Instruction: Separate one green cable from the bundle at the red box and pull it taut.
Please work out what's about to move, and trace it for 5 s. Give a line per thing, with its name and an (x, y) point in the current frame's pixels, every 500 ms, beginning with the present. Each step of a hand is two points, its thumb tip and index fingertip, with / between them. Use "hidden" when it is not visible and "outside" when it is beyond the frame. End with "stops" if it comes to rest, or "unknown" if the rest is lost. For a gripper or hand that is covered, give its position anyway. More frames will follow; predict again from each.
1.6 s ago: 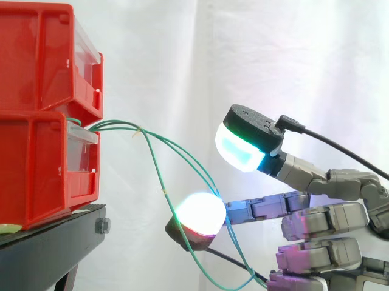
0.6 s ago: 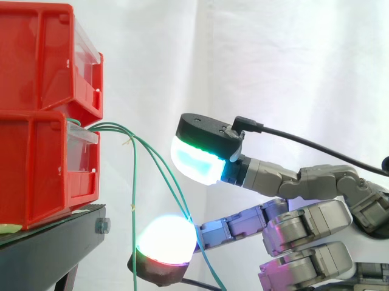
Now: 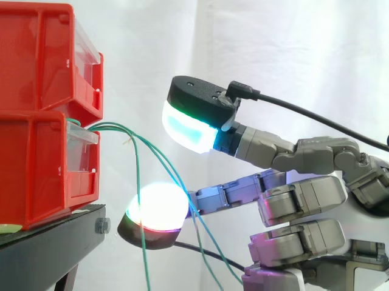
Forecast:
green cable bundle: (158, 188) (142, 190) (128, 192) (123, 195) (114, 197) (96, 197) (97, 197) (110, 197) (122, 197) (130, 198) (132, 199)
robot hand with glowing fingertips: (169, 119)/(148, 210) (141, 155)/(116, 247) (111, 168)/(83, 265) (99, 127)/(52, 248) (105, 109)/(30, 258) (120, 171)/(15, 290) (139, 210)/(29, 290) (157, 255)/(75, 290) (178, 290)/(120, 290) (206, 283)/(156, 290) (212, 263)/(173, 290)

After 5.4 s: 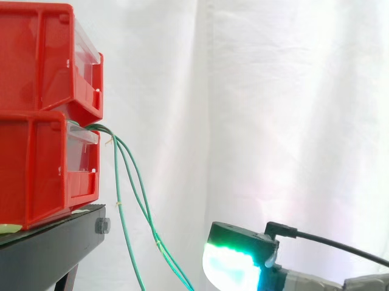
green cable bundle: (135, 200) (131, 200) (134, 198) (133, 198) (128, 200) (134, 211) (138, 221) (129, 223) (147, 222) (150, 219) (146, 221)
robot hand with glowing fingertips: (209, 264)/(173, 290) (215, 276)/(185, 290) (234, 290)/(204, 290) (235, 290)/(210, 290) (237, 287)/(218, 290) (248, 267)/(241, 290) (260, 266)/(253, 290) (253, 226)/(240, 275) (263, 208)/(261, 272) (289, 275)/(287, 288) (294, 290)/(292, 290)

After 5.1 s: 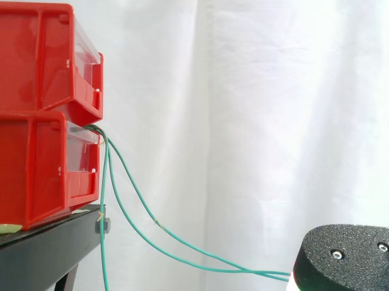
green cable bundle: (146, 221) (145, 222) (145, 224) (144, 228) (143, 228) (144, 226) (142, 227) (140, 228) (140, 228) (145, 221) (139, 206)
robot hand with glowing fingertips: (294, 290)/(292, 290) (293, 290)/(292, 290) (297, 290)/(295, 290) (301, 285)/(298, 290) (287, 267)/(287, 290) (293, 289)/(291, 290) (286, 276)/(286, 290) (279, 264)/(281, 290) (273, 252)/(277, 290) (273, 239)/(280, 290) outside

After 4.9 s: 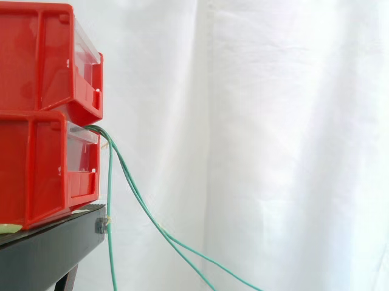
green cable bundle: (140, 206) (135, 205) (147, 208) (142, 204) (139, 202) (137, 201) stops

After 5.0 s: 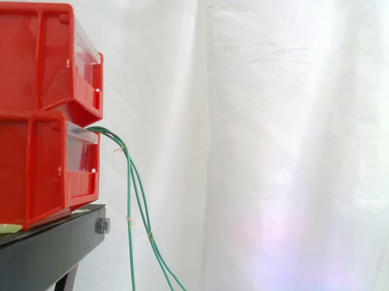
green cable bundle: (136, 199) (136, 199) (136, 199) (136, 199) (135, 199) (135, 199) (134, 199) (126, 198) (119, 198) (114, 198) (115, 198)
robot hand with glowing fingertips: outside (255, 283)/(234, 290) (231, 242)/(212, 288) (209, 212)/(190, 269) (189, 175)/(164, 228) (185, 151)/(154, 215) (179, 129)/(143, 205) (170, 120)/(131, 207) (161, 111)/(119, 209) (153, 102)/(109, 209) (155, 90)/(107, 200)

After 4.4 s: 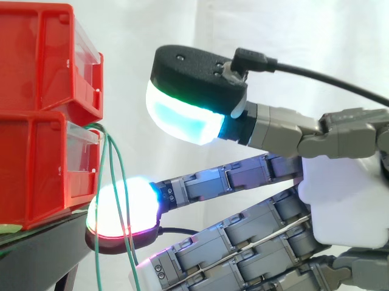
green cable bundle: (114, 198) (114, 198) (115, 198) (105, 194) (89, 190) (90, 194) (106, 195) (143, 190) (179, 185) (173, 194) (182, 185)
red plastic bin: (47, 62) (47, 62) (47, 62) (42, 55) (36, 47) (43, 56) (47, 62) stops
red plastic bin: (46, 167) (46, 167) (46, 167) (41, 156) (37, 146) (42, 159) (46, 167) stops
robot hand with glowing fingertips: (153, 104)/(109, 211) (155, 93)/(108, 202) (156, 81)/(106, 192) (133, 92)/(82, 192) (97, 135)/(52, 218) (98, 178)/(59, 264) (114, 203)/(83, 290) (153, 203)/(129, 290) (192, 204)/(176, 290) (198, 290)/(182, 290) (201, 290)/(185, 290)

